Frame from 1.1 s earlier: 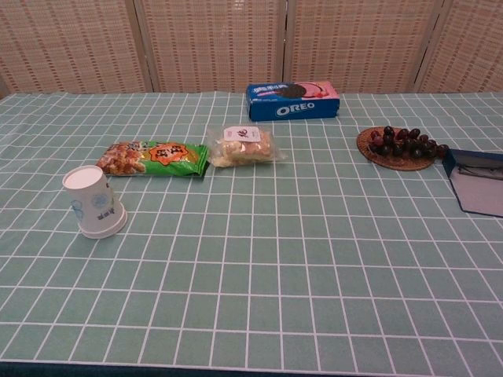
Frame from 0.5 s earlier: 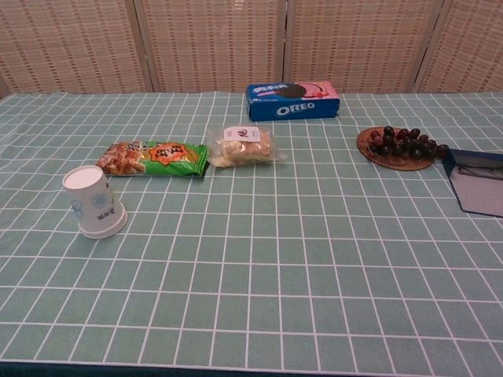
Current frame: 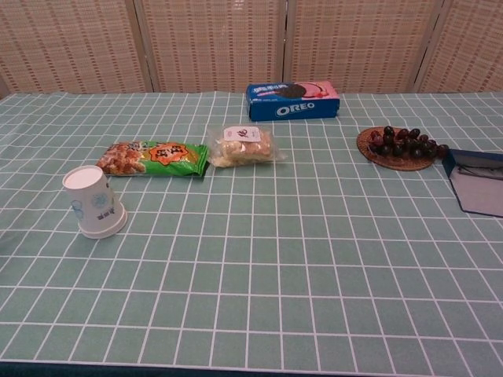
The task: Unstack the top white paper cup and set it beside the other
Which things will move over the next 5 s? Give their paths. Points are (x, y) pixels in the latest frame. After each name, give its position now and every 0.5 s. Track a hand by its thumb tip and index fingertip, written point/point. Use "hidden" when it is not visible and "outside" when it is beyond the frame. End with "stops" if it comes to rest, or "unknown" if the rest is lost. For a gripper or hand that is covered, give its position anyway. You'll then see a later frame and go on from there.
five-fingered robot hand: outside outside (43, 178)/(86, 127) (66, 185)/(105, 138) (61, 189)/(98, 145) (59, 195)/(94, 154) (62, 199)/(94, 160) (65, 199)/(94, 164) (68, 198)/(95, 166) (72, 196)/(97, 167) (74, 189)/(98, 160)

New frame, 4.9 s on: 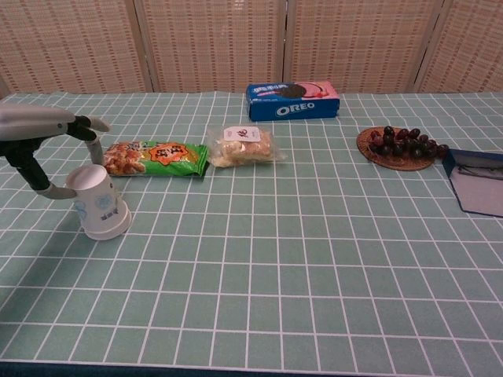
white paper cup with blue pattern: (97, 199) (91, 180) (83, 161) (61, 142) (31, 138) (22, 156) (29, 179) (32, 192) (30, 200) (33, 204) (36, 204)
five-fingered robot hand: (75, 193)/(99, 164) (69, 174)/(96, 145) (60, 154)/(87, 124) (35, 133)/(63, 103) (1, 132)/(27, 100) (0, 153)/(16, 121) (1, 175)/(25, 144) (3, 188)/(28, 158) (1, 195)/(26, 167) (3, 198)/(30, 165) (3, 194)/(39, 148)

